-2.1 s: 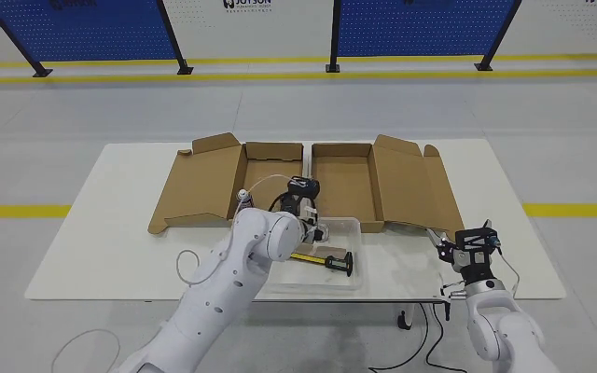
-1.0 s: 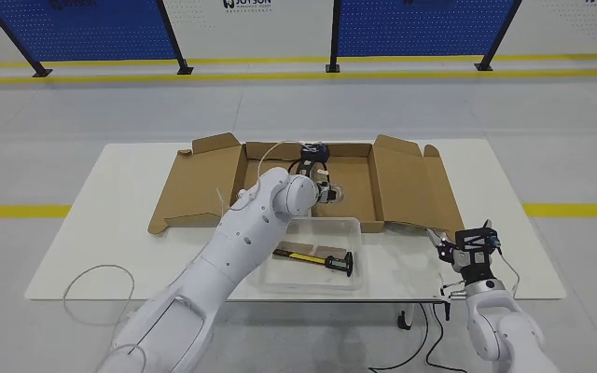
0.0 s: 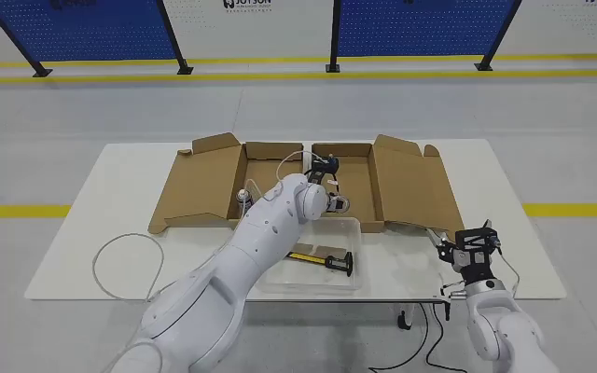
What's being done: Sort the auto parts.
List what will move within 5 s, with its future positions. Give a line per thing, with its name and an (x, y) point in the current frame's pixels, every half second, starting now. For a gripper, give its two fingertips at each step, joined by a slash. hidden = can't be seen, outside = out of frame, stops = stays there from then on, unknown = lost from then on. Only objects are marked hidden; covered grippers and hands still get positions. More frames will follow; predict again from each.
robot's left gripper: (334, 202)/(335, 203) (332, 201)/(336, 201) (334, 194)/(337, 195) (334, 170)/(342, 172) (286, 169)/(324, 178) (223, 172)/(283, 180) (174, 195)/(236, 194) (164, 203)/(226, 196) stops
robot's right gripper: (427, 229)/(487, 221) (427, 229)/(487, 221) (427, 229)/(487, 221) (427, 229)/(487, 221) (427, 229)/(487, 221) (427, 229)/(487, 221) (427, 229)/(487, 221) (427, 229)/(487, 221) (396, 219)/(452, 200) (341, 251)/(382, 208) (348, 268)/(380, 226)

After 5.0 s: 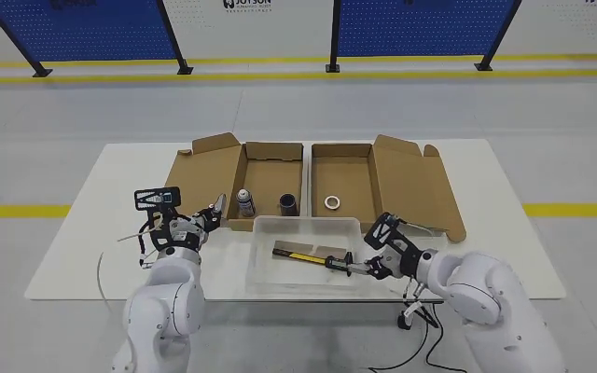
robot's right gripper: (348, 268)/(380, 226) (349, 266)/(381, 224) (342, 253)/(372, 205) (335, 263)/(354, 213) (331, 281)/(341, 230) (329, 283)/(338, 232) (329, 278)/(341, 228) (333, 275)/(344, 231) (330, 272)/(335, 247) (331, 273)/(334, 251) (332, 273)/(335, 254)

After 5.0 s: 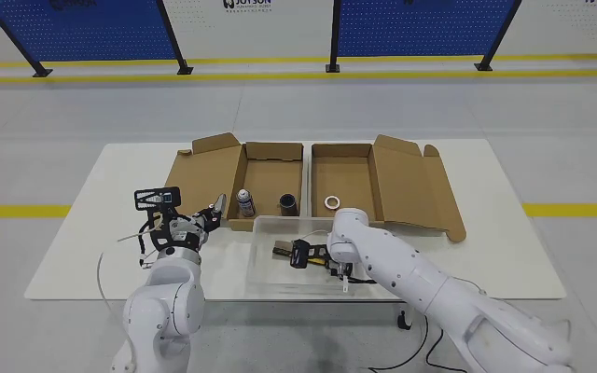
black and yellow digital caliper: (317, 261) (314, 262) (307, 254) (304, 243) (302, 231) (307, 211) (323, 180) (351, 159) (358, 168) (364, 175) (368, 181)
robot's right gripper: (332, 273)/(335, 254) (329, 270)/(331, 258) (322, 263)/(325, 251) (319, 258)/(323, 245) (320, 257)/(325, 244) (318, 228)/(326, 217) (326, 203)/(336, 195) (349, 182)/(360, 178) (355, 186)/(366, 184) (357, 193)/(368, 193) (365, 201)/(376, 201)

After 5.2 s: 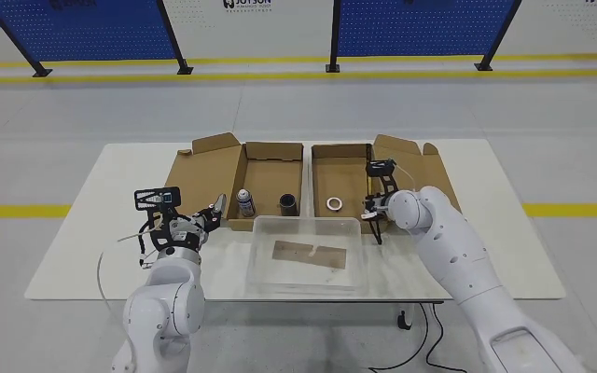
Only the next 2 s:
black and yellow digital caliper: (369, 184) (365, 193) (360, 200) stops
robot's right gripper: (367, 202)/(377, 202) (359, 200)/(384, 198) (350, 175)/(395, 169) (372, 180)/(421, 167) (397, 206)/(447, 188)

